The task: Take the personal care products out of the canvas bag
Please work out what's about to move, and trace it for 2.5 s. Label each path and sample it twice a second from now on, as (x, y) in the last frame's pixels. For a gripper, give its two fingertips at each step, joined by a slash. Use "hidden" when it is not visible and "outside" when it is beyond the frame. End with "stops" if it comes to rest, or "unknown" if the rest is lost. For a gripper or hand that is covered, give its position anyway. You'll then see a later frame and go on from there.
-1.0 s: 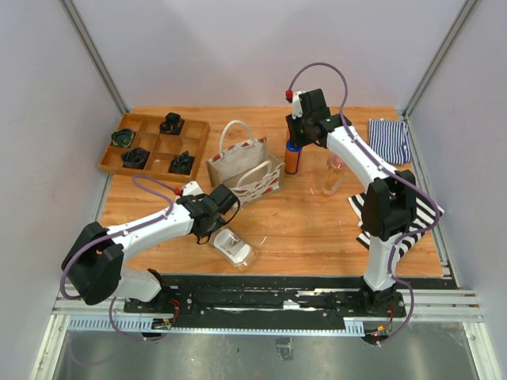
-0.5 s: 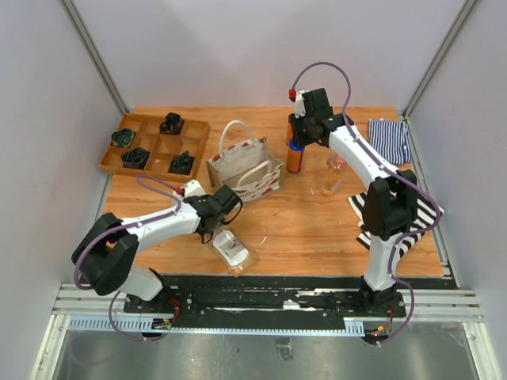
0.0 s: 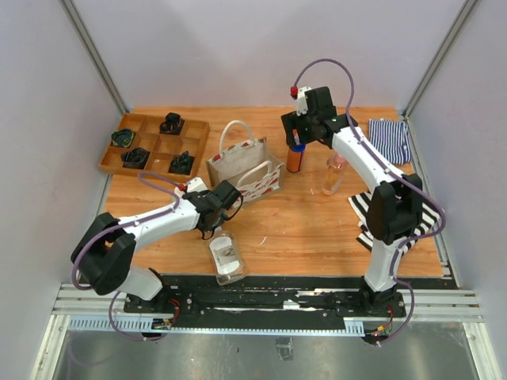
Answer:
clear bottle with white label: (225, 256) (215, 242) (209, 223) (207, 215) stops
robot's left gripper: (213, 222)/(214, 221) (214, 201)/(215, 200) (211, 190)/(212, 190) (207, 186)/(209, 186) (202, 191)/(203, 190) (189, 201)/(206, 191)
robot's right gripper: (289, 141)/(310, 133) (298, 124)/(322, 115) (298, 130)/(322, 121) (298, 130)/(321, 122) (299, 129)/(323, 121) (275, 145)/(300, 131)

